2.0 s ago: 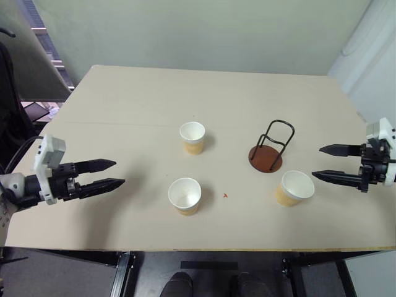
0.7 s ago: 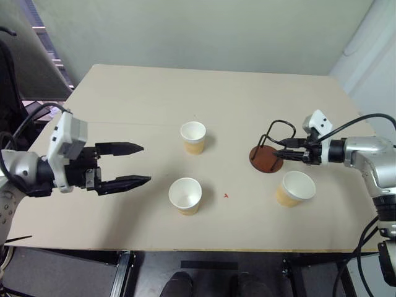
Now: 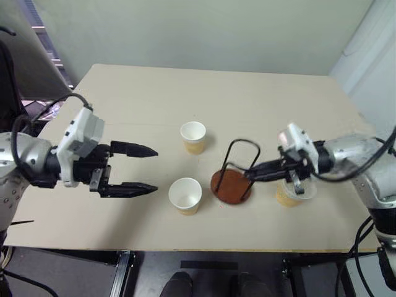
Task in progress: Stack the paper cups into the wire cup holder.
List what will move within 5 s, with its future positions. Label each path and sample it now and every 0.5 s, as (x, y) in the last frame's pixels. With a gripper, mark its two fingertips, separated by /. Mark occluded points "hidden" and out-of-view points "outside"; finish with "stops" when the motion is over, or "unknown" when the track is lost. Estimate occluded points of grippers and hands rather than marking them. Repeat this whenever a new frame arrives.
wire cup holder with wooden base: (235, 174) (233, 195) stops
yellow and white paper cup: (295, 189) (295, 189) (295, 189) (295, 189) (295, 189) (291, 185) (243, 152) (239, 181) (233, 191) stops
left gripper: (158, 154)/(158, 188) (165, 173)/(160, 207) (166, 173)/(161, 207) (171, 167)/(166, 200) (171, 170)/(166, 204) (166, 169)/(162, 202) (166, 168)/(163, 200) (167, 169)/(165, 202) (187, 156)/(181, 186) (198, 167)/(184, 193) (194, 179)/(192, 183)
right gripper: (244, 173)/(244, 176) (243, 195)/(245, 202) (235, 180)/(245, 208) (293, 173)/(301, 208) (293, 187)/(299, 213) (299, 189)/(295, 197) (260, 155)/(256, 166) (250, 176)/(257, 187) (265, 144)/(277, 184) (296, 137)/(299, 183) (306, 141)/(305, 188)

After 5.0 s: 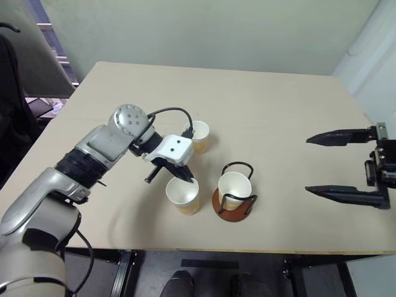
wire cup holder with wooden base: (233, 194) (233, 194) (238, 194) stops
yellow and white paper cup: (184, 195) (187, 173) (215, 138) (231, 167) (231, 174) (240, 186) stops
yellow and white paper cup: (197, 137) (196, 137) hidden (201, 137) (201, 137) (202, 137) (203, 137) (204, 137) (216, 142) (231, 148) (247, 155)
left gripper: (194, 179)/(192, 183) (196, 156)/(194, 159) (223, 116)/(222, 121) (244, 148)/(243, 152) (246, 159)/(244, 163) (260, 149)/(238, 173) (230, 141)/(218, 162) (200, 132)/(197, 152) (212, 141)/(209, 154) (224, 149)/(222, 159) (237, 157)/(235, 163)
right gripper: (306, 141)/(305, 188) (321, 148)/(312, 190) (321, 148)/(311, 189) (321, 149)/(308, 188) (321, 152)/(306, 191) (322, 150)/(306, 188) (321, 149)/(307, 187) (321, 148)/(307, 185) (322, 149)/(308, 187) (325, 148)/(310, 185) (327, 147)/(312, 184)

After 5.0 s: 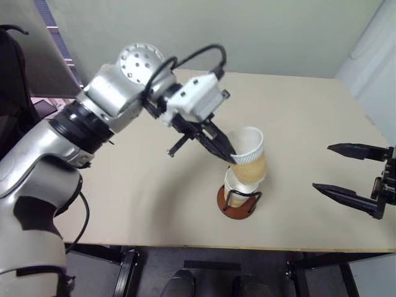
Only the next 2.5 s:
wire cup holder with wooden base: (239, 192) (239, 193) (239, 193) (232, 192) (230, 193) (228, 193)
yellow and white paper cup: (240, 188) (240, 190) (240, 190) (233, 189) (232, 190) (230, 190)
yellow and white paper cup: (241, 184) (241, 186) (241, 186) (234, 185) (232, 185) (230, 186)
yellow and white paper cup: (247, 155) (239, 166) (243, 181) (235, 181) (233, 181) (231, 181)
left gripper: (237, 157)/(235, 163) (231, 168)/(230, 174) (245, 164)/(226, 182) (200, 127)/(191, 160) (154, 149)/(153, 174) (132, 163)/(139, 186)
right gripper: (327, 147)/(312, 184) (331, 149)/(316, 186) (328, 150)/(312, 187) (319, 153)/(308, 184) (320, 154)/(312, 182) (314, 153)/(309, 181)

